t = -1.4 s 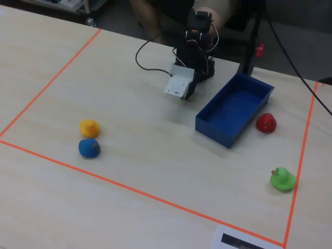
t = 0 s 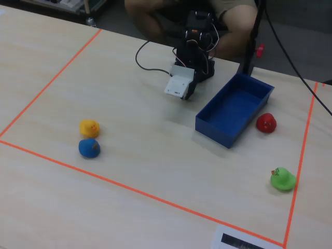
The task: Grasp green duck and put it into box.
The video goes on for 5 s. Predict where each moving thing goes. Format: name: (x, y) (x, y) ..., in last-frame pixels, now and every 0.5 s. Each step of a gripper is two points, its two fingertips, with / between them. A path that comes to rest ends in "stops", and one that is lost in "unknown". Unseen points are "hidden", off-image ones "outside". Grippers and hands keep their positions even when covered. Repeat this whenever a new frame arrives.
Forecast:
gripper: (183, 99)/(183, 99) (183, 99)/(183, 99) (183, 99)/(183, 99) (182, 99)/(184, 99) (162, 87)/(174, 93) (203, 104)/(221, 106) (260, 137)/(282, 137) (270, 158)/(293, 156) (276, 170)/(299, 167) (276, 180)/(298, 177) (268, 184)/(288, 182)

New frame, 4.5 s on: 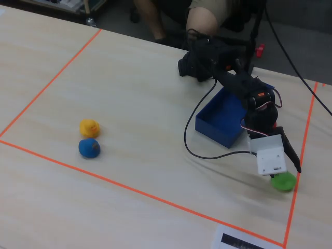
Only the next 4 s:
green rubber duck: (283, 179) (279, 179) (269, 159) (251, 112) (238, 98) (228, 106) (227, 121) stops
gripper: (276, 180)/(298, 177) (268, 184)/(288, 182) (264, 179)/(269, 179) (231, 117)/(236, 117) (233, 100)/(237, 100) (219, 107)/(228, 108) (195, 101)/(198, 101) (175, 98)/(175, 98) (178, 104)/(178, 104)

